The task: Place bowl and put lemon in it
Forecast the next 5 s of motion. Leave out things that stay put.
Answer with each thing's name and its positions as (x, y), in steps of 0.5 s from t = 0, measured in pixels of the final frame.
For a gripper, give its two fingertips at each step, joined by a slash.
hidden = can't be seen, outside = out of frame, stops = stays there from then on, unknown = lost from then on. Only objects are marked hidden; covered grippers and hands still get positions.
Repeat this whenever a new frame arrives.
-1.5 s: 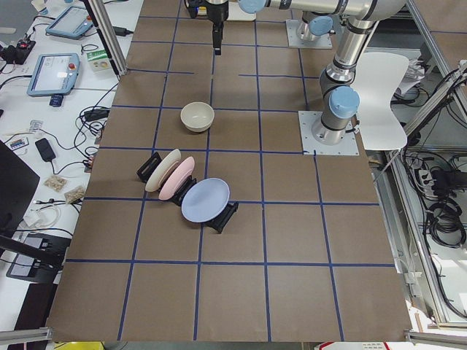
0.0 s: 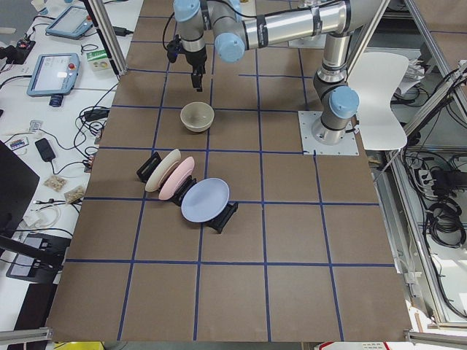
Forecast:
cream bowl: (197, 117) (197, 117) (197, 117) (197, 112) (199, 91) (202, 77) (208, 68) stops
yellow lemon: hidden hidden (203, 4) (203, 4) hidden hidden hidden hidden hidden hidden (209, 63)
right gripper: (199, 91)/(195, 87) (198, 112)/(193, 108) (196, 132)/(191, 128) (196, 128)/(193, 127) (199, 106)/(196, 104) (204, 90)/(201, 89) (210, 81)/(208, 79) (209, 77)/(207, 75) (204, 77)/(202, 73) (206, 75)/(205, 70) (208, 72)/(207, 68)
left gripper: outside outside outside (203, 9)/(203, 3) outside outside outside outside (207, 41)/(207, 36) (207, 51)/(207, 45) (208, 61)/(208, 55)

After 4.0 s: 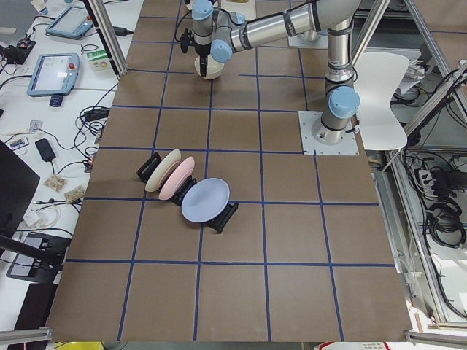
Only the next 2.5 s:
right gripper: (204, 77)/(202, 73) (206, 75)/(205, 70) (208, 72)/(207, 68) (211, 68)/(210, 64) (215, 62)/(214, 58) (216, 60)/(215, 56)
left gripper: (207, 41)/(207, 36) (207, 51)/(207, 45) (208, 61)/(208, 55) (209, 63)/(209, 58) (210, 59)/(210, 54) (214, 49)/(214, 44)

